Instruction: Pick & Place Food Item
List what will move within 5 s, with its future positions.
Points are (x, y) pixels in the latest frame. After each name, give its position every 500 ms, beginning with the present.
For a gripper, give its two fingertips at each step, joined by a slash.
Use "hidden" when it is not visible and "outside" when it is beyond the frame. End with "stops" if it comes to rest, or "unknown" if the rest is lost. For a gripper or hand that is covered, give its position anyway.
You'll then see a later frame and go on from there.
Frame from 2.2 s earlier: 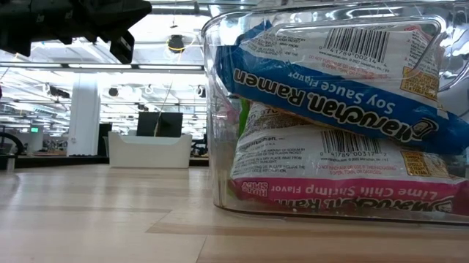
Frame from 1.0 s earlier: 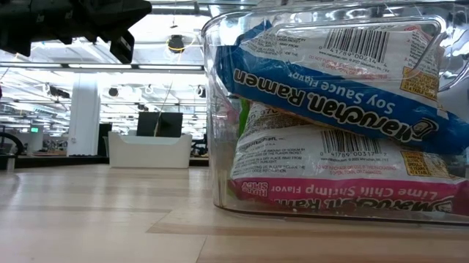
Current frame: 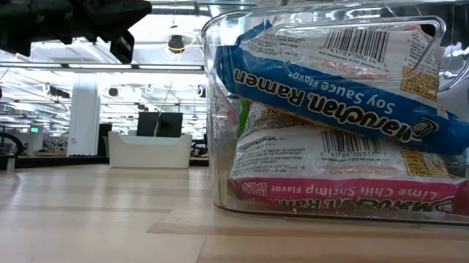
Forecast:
robot's left gripper: (150, 6)/(150, 6) (150, 6)/(150, 6) (150, 6)/(150, 6) outside (162, 19)/(162, 19) (165, 48)/(165, 48) outside outside outside (240, 16)/(240, 16) (248, 20)/(248, 20)
robot's right gripper: (381, 16)/(381, 16) (377, 49)/(377, 49) (377, 57)/(377, 57) stops

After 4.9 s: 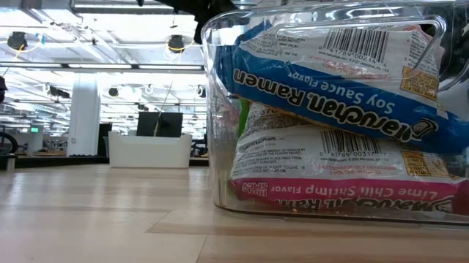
robot's left gripper: (248, 21)/(248, 21) outside (251, 3)/(251, 3) (235, 58)/(235, 58) (230, 74)/(230, 74) (242, 50)/(242, 50) (239, 56)/(239, 56) (233, 76)/(233, 76) (233, 121)/(233, 121) (233, 127)/(233, 127) (237, 121)/(237, 121)

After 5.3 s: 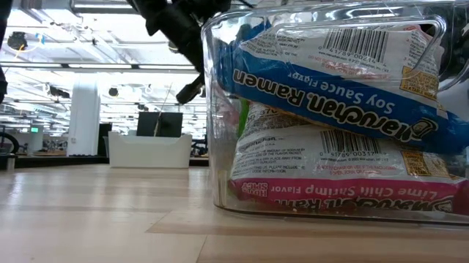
robot's left gripper: (246, 102)/(246, 102) (251, 89)/(251, 89) (262, 92)/(262, 92) (273, 122)/(273, 122) (256, 153)/(256, 153) (254, 162)/(254, 162) (251, 162)/(253, 162) (242, 172)/(255, 168) (243, 172)/(255, 169) (246, 165)/(257, 161) (246, 154)/(258, 150)

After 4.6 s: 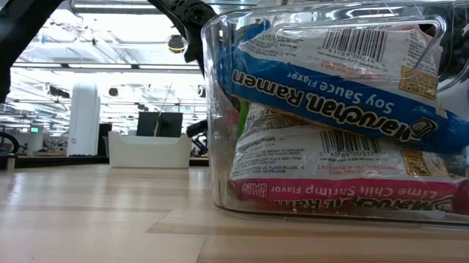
clear plastic bin of ramen packets: (346, 113) (346, 113) (346, 113) (346, 113) (347, 112) (349, 112) (351, 111) (355, 110) stops
robot's left gripper: (246, 161)/(258, 157) (243, 151)/(255, 148) (246, 148)/(258, 145) (251, 162)/(263, 160) (241, 164)/(254, 163) (244, 171)/(257, 170) (240, 170)/(253, 170) (240, 176)/(253, 176) (239, 176)/(251, 176) (235, 176)/(248, 176) (236, 176)/(244, 177)

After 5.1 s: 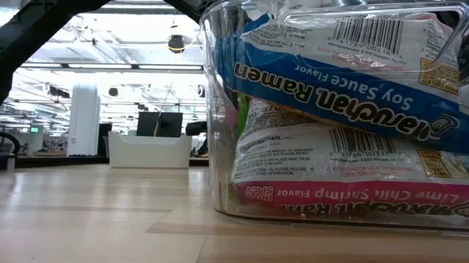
metal spoon: hidden hidden hidden hidden hidden hidden (173, 121) (173, 114) (175, 110) (179, 109) (180, 108)
robot's left gripper: (237, 176)/(243, 177) (238, 177)/(240, 177) (237, 176)/(238, 176) (224, 164)/(225, 164) (221, 148)/(222, 148) (199, 131)/(200, 131) (178, 124)/(179, 124) (178, 123)/(179, 123) (179, 109)/(179, 109) (182, 109)/(182, 109) (184, 108)/(184, 108)

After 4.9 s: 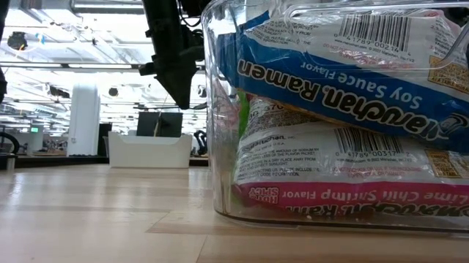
metal spoon: (182, 107) (175, 109) (168, 110) (161, 111) (158, 125) (156, 137) (156, 141) (156, 142) hidden hidden hidden
robot's left gripper: (184, 109)/(184, 109) (177, 93)/(178, 93) (168, 93)/(168, 93) (159, 109)/(160, 109) (157, 128)/(158, 128) (156, 137)/(156, 138) (157, 143)/(157, 143) (157, 143)/(158, 143) (157, 143)/(158, 143) (159, 143)/(161, 143) (167, 104)/(168, 104)

